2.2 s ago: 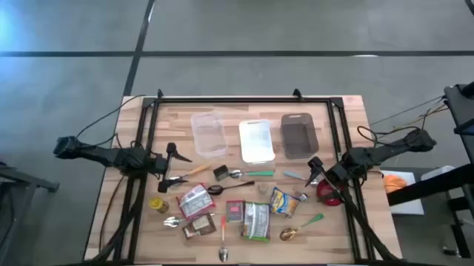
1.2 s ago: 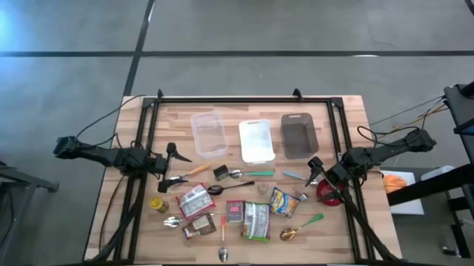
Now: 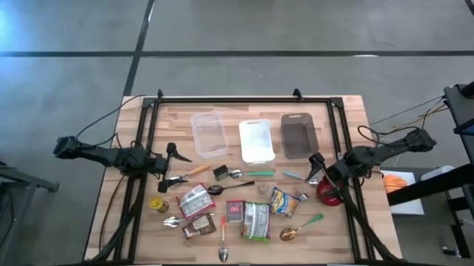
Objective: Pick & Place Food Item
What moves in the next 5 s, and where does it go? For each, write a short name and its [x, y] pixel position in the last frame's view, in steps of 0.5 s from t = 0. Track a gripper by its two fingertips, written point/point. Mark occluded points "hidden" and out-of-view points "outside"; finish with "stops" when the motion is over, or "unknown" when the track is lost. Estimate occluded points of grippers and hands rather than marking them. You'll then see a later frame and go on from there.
robot's left gripper: [192, 163]/[188, 182] [192, 163]/[188, 182] [192, 163]/[189, 180] [189, 172]/[181, 191] [189, 162]/[182, 178] [189, 161]/[182, 177] [189, 156]/[185, 170] stops
robot's right gripper: [315, 198]/[304, 183] [314, 194]/[303, 180] [308, 196]/[297, 182] [290, 208]/[281, 193] [279, 202]/[275, 187] [281, 200]/[278, 185] [281, 202]/[278, 187] [279, 208]/[279, 199] [275, 209]/[276, 200] [276, 215]/[276, 200] [281, 220]/[280, 204]

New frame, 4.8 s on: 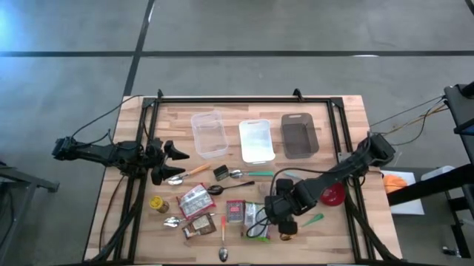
blue and yellow snack bag: hidden [284, 202] [284, 202] [283, 200] [264, 172] [252, 146] [255, 135] [255, 133] [254, 135] [254, 132] [253, 130]
robot's right gripper: [280, 218]/[279, 202] [282, 216]/[281, 202] [281, 209]/[281, 208] [280, 204]/[280, 204] [268, 179]/[268, 178] [254, 143]/[254, 143] [255, 129]/[255, 128] [255, 132]/[255, 132] [255, 134]/[255, 134] [253, 127]/[253, 127] [254, 126]/[254, 125]

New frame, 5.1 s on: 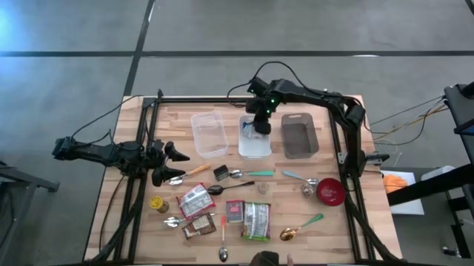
robot's right gripper: [253, 127]/[253, 124] [256, 119]/[257, 112] [256, 114]/[257, 107] [258, 110]/[260, 102] [258, 111]/[260, 104] [260, 139]/[260, 139] [257, 153]/[257, 153] [256, 151]/[256, 151] [256, 144]/[256, 144] [253, 131]/[253, 131] [254, 123]/[254, 122]

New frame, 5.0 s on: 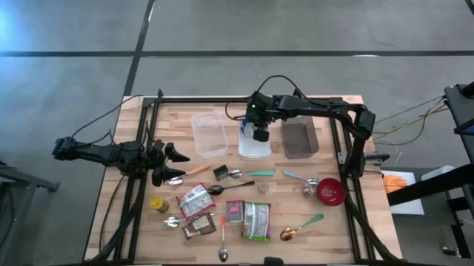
robot's right gripper: [254, 123]/[254, 122] [256, 118]/[256, 118] [256, 121]/[256, 121] [257, 121]/[257, 121] [258, 123]/[260, 117] [260, 116]/[263, 110] [260, 113]/[263, 107] [264, 116]/[267, 109] [266, 152]/[268, 145] [265, 172]/[269, 166] [265, 183]/[270, 177]

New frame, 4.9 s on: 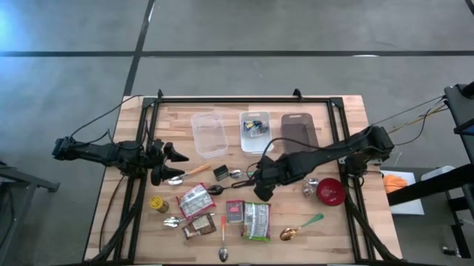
robot's right gripper: [265, 182]/[270, 176] [264, 190]/[269, 184] [262, 190]/[267, 184] [263, 193]/[268, 187] [263, 192]/[267, 186] [264, 197]/[268, 191] [266, 199]/[271, 193] [267, 198]/[272, 192] [262, 197]/[265, 190] [243, 195]/[246, 188] [248, 190]/[254, 185]

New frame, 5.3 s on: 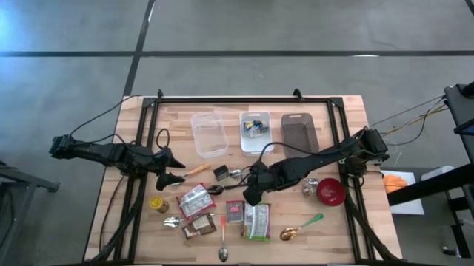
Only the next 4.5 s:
robot's right gripper: [251, 190]/[261, 181] [252, 193]/[266, 183] [253, 194]/[267, 183] [254, 192]/[268, 183] [255, 195]/[266, 181] [251, 195]/[263, 183] [256, 192]/[270, 182] [258, 192]/[266, 185] [259, 190]/[266, 185] [265, 178]/[272, 174]

